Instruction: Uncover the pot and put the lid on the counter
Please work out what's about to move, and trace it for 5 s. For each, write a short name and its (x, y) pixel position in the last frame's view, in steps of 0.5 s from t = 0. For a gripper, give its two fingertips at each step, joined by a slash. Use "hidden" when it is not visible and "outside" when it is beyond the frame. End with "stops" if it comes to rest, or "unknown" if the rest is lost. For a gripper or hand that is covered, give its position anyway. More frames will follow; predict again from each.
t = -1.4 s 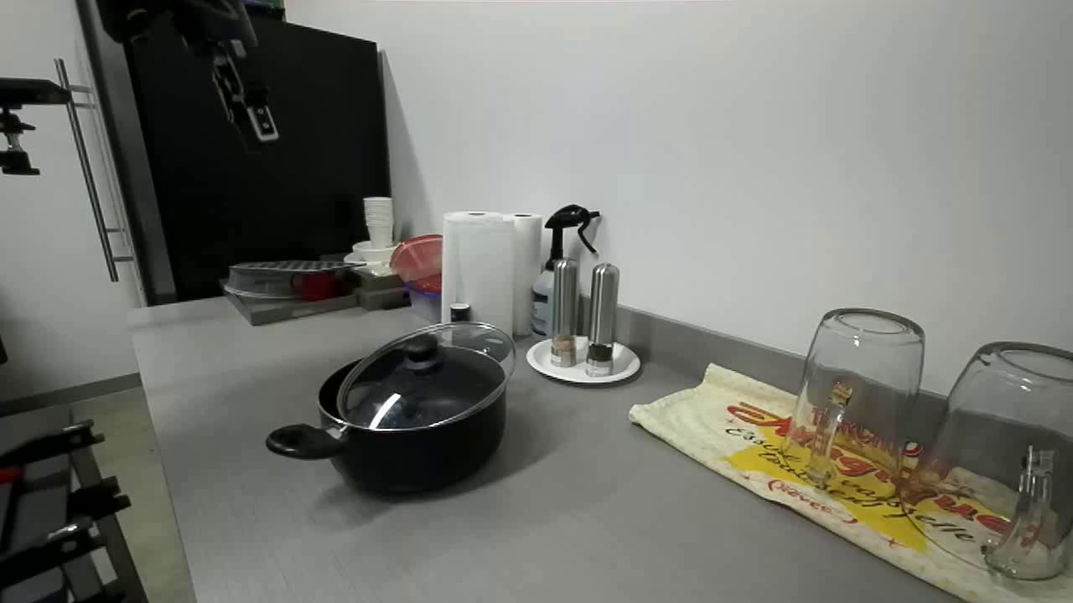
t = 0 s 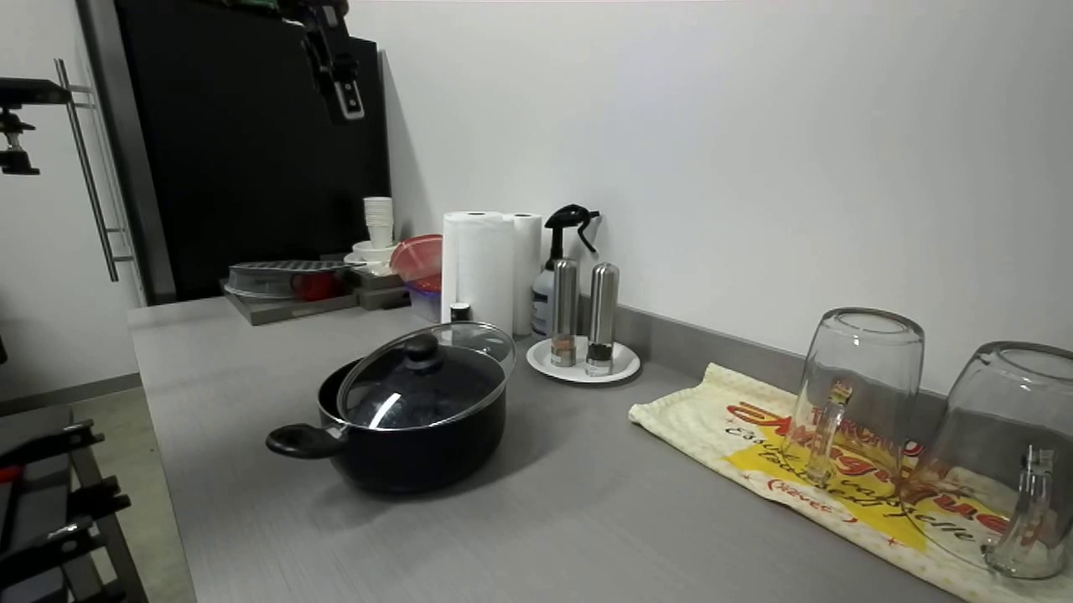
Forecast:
glass lid with black knob: (426, 375) (426, 375) (426, 375) (426, 375) (426, 375) (426, 375) (428, 371) (433, 362) (437, 354) (438, 301) (403, 240)
gripper: (357, 117)/(344, 126) (391, 215)/(377, 203) (390, 287)/(380, 266) (383, 317)/(379, 292) (401, 348)/(401, 320) (417, 347)/(420, 319) (420, 361)/(423, 333) (421, 362)/(424, 346) (424, 358)/(426, 342) (438, 284)/(435, 274) (407, 210)/(394, 210)

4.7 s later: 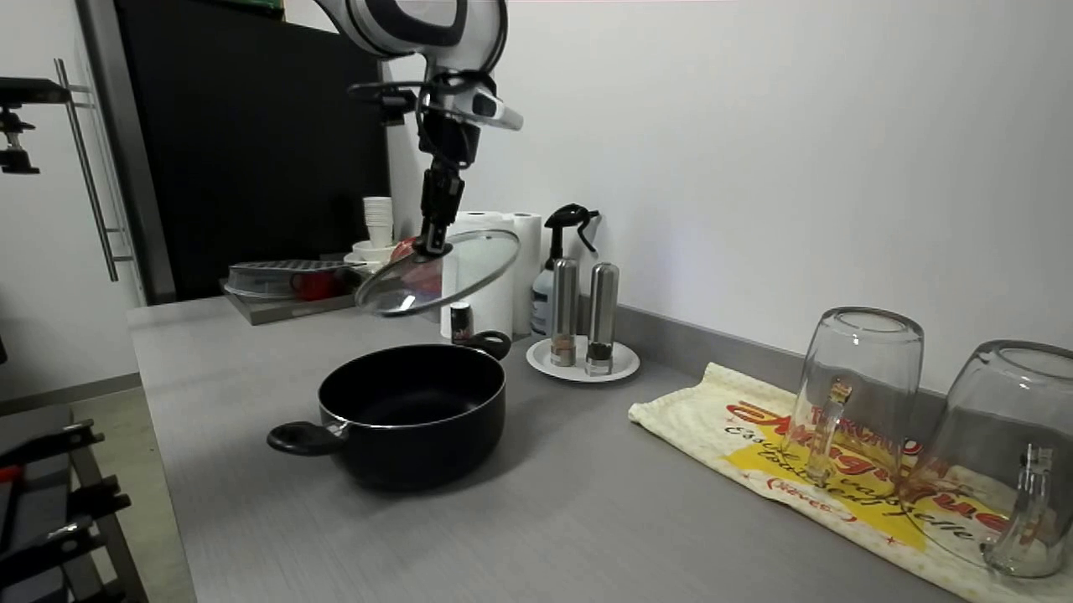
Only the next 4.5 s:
glass lid with black knob: (438, 273) (387, 229) (364, 266) (369, 309) (363, 323) (344, 339) (341, 342) (342, 350) stops
gripper: (434, 252)/(428, 246) (391, 204)/(377, 205) (376, 248)/(357, 249) (381, 295)/(361, 295) (378, 307)/(358, 306) (356, 324)/(336, 323) (352, 325)/(334, 322) (353, 337)/(337, 334) stops

